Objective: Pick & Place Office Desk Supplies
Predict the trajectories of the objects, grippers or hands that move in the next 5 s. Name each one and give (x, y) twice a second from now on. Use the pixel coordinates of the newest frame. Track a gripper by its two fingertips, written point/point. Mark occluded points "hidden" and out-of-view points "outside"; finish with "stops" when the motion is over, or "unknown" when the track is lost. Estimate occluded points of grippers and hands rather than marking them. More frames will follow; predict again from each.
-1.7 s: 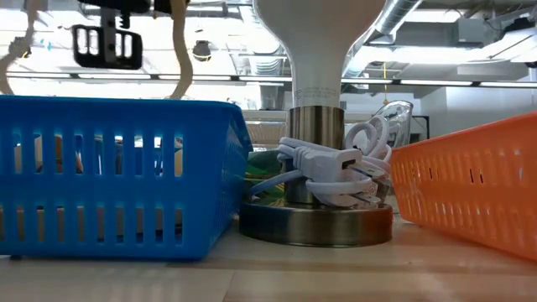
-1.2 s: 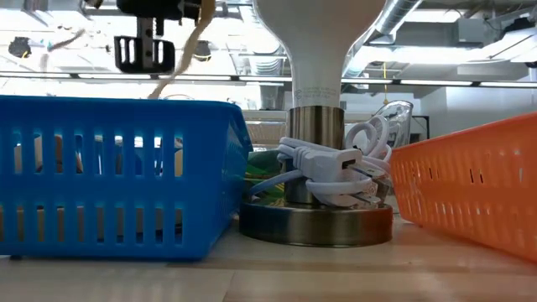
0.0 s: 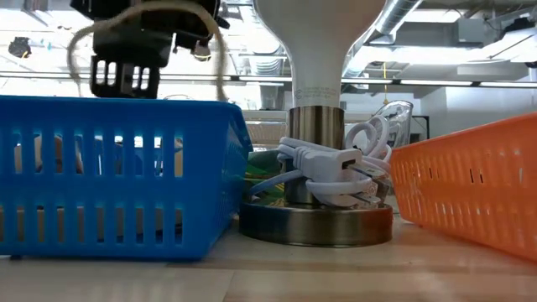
beige fabric strap: (148, 101) (189, 130) (197, 136) (197, 136) (197, 137) (188, 132) (176, 126) (131, 112) (137, 133) (155, 163) (155, 163)
robot's left gripper: (160, 38)/outside (128, 54)/outside (118, 13)/outside (224, 19)/outside (201, 101)/(203, 54) (182, 135)/(182, 101) (193, 127)/(194, 125) (147, 65)/(147, 64) (150, 128)/(150, 128) (145, 152)/(161, 128) (210, 103)/(221, 84)

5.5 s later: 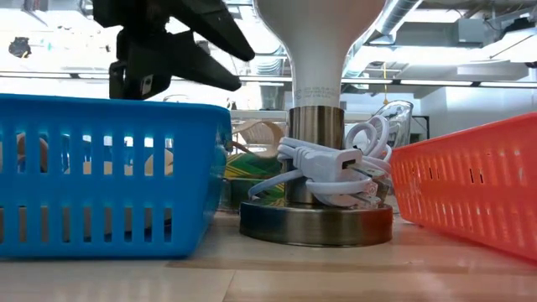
beige fabric strap: (155, 163) (155, 163) (158, 159) (162, 154) (167, 148) (146, 153) (118, 161) (96, 169) (93, 176) (91, 179) (91, 180)
clear plastic bin: (289, 157) (295, 157) (301, 157) (306, 157) (311, 157) stops
green and yellow box: (256, 174) (261, 174) (266, 174) (270, 174) (274, 174) stops
robot's left gripper: (238, 86)/(249, 61) (245, 108)/(259, 80) (246, 137)/(263, 115) (244, 141)/(255, 128) (267, 107)/(267, 107) (209, 56)/(209, 56) (154, 117)/(154, 117) (158, 142)/(158, 142) (153, 190)/(153, 190) (143, 173)/(161, 153) (189, 102)/(207, 74)

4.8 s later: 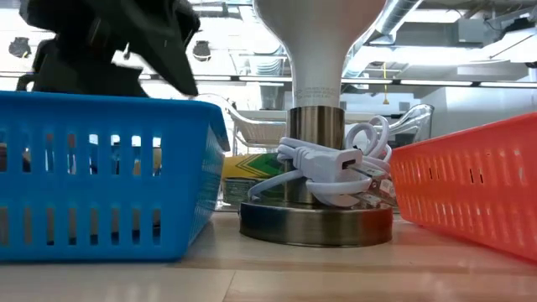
blue plastic basket: (105, 174) (105, 174) (105, 174) (106, 175) (110, 175) (114, 175) stops
robot's left gripper: (166, 132)/(189, 98) (203, 112)/(213, 99) (196, 127)/(196, 127) (149, 97)/(149, 97) (59, 98)/(59, 98) (69, 165)/(69, 165) (87, 173)/(87, 173) (114, 139)/(114, 139) (166, 153)/(166, 153) (190, 153)/(190, 153) (200, 149)/(200, 149)

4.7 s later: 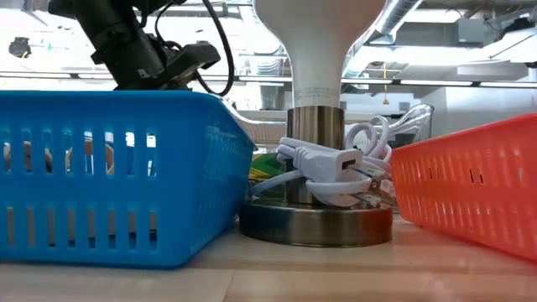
robot's left gripper: (190, 153)/(190, 153) (203, 147)/(203, 147) (202, 149)/(202, 149) (142, 142)/(142, 142) (98, 67)/(108, 48) (168, 76)/(181, 60) (159, 133)/(167, 127) (150, 171)/(150, 170) (138, 195)/(142, 196) (144, 180)/(144, 180) (219, 53)/(219, 52)
robot's right gripper: outside outside outside outside outside outside/(405, 9) (387, 12)/(399, 22) (390, 14)/(402, 24) (392, 15)/(404, 25) (391, 14)/(404, 24) outside

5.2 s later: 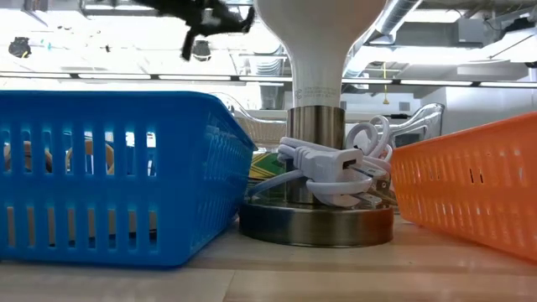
black coiled cable: hidden hidden hidden hidden hidden hidden hidden (511, 60) (502, 111) (488, 163) (475, 215)
robot's left gripper: (245, 29)/(245, 28) outside outside outside outside outside outside outside outside (182, 13)/outside outside
robot's right gripper: outside outside outside outside outside outside outside (482, 54)/(483, 55) (471, 69)/(500, 95) (493, 42)/(525, 75) outside

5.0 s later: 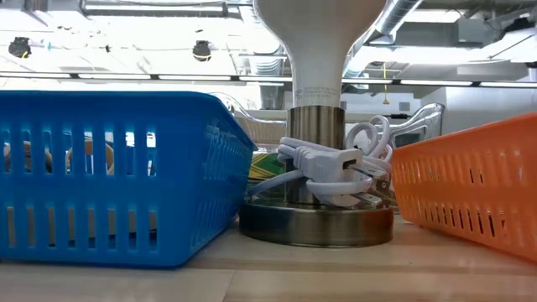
robot's left gripper: outside outside outside outside outside (60, 116)/(60, 116) (234, 28)/(234, 28) outside outside outside outside

